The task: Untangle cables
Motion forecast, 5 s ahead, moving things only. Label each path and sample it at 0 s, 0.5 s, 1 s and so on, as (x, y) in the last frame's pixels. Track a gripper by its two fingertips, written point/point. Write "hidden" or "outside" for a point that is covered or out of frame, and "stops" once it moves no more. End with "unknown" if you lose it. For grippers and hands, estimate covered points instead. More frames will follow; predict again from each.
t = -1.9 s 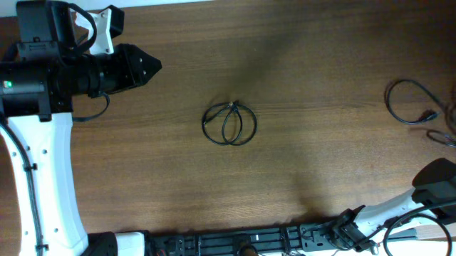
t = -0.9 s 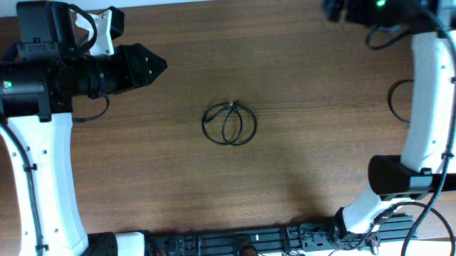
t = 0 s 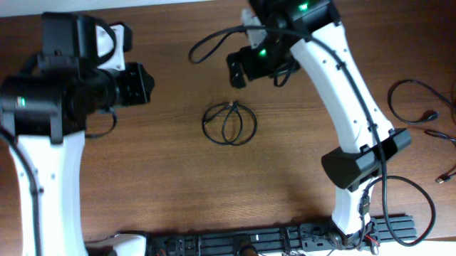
left gripper: (152, 79)/(153, 85) (128, 98)/(134, 104) (125, 139)/(145, 138) (123, 138)/(150, 143) (116, 128)/(151, 136) (111, 119)/(152, 131) stops
right gripper: (236, 85)/(231, 58) (248, 102)/(240, 70) (281, 125)/(276, 91) (305, 166)/(303, 137) (283, 148)/(281, 119) (262, 131)/(262, 103) (247, 118)/(254, 95) (234, 113)/(247, 96) (222, 113)/(239, 98) (216, 115)/(231, 103) (214, 110)/(220, 105)

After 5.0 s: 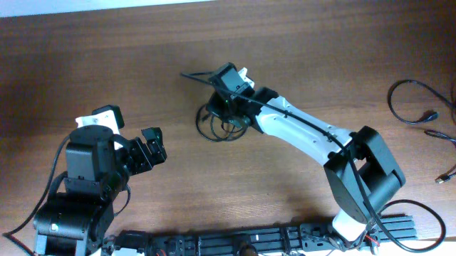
coiled black cable: (222, 119) (234, 80) (271, 65) (368, 81) (420, 99) (420, 103) (420, 110) stops
left gripper: (113, 117)/(155, 129) (113, 117)/(155, 129) (114, 116)/(156, 128) (115, 116)/(157, 128) (115, 116)/(157, 129) (116, 115)/(159, 129) (116, 112)/(160, 125) (112, 104)/(160, 116) (99, 111)/(149, 120) (77, 140)/(121, 144) (81, 149)/(128, 149)
right gripper: (214, 110)/(220, 105) (224, 73)/(228, 68) (265, 48)/(267, 41) (380, 78)/(383, 72) outside outside outside outside (355, 80)/(402, 73) (336, 135)/(389, 121) (335, 151)/(388, 139)

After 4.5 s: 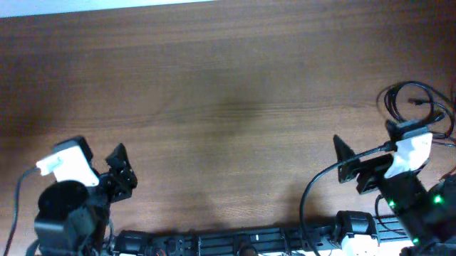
left gripper: (77, 140)/(121, 144) (81, 149)/(128, 149) (84, 158)/(135, 153) (73, 163)/(125, 149) (55, 160)/(107, 140) (44, 141)/(106, 131) (65, 138)/(123, 132) (87, 136)/(138, 133) (105, 135)/(151, 135) (110, 140)/(154, 139) (107, 140)/(151, 139)
right gripper: (336, 135)/(389, 121) (335, 151)/(388, 139) (335, 166)/(387, 157) (335, 172)/(386, 164) stops

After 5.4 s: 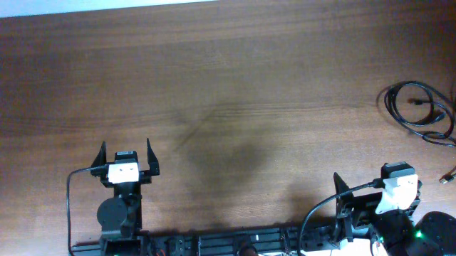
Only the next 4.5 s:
right gripper: (335, 172)/(386, 164) (335, 172)/(386, 164) (337, 148)/(389, 139) (331, 117)/(378, 108) (333, 113)/(380, 110) (316, 120)/(361, 112) (315, 122)/(358, 116) (318, 122)/(360, 119) stops

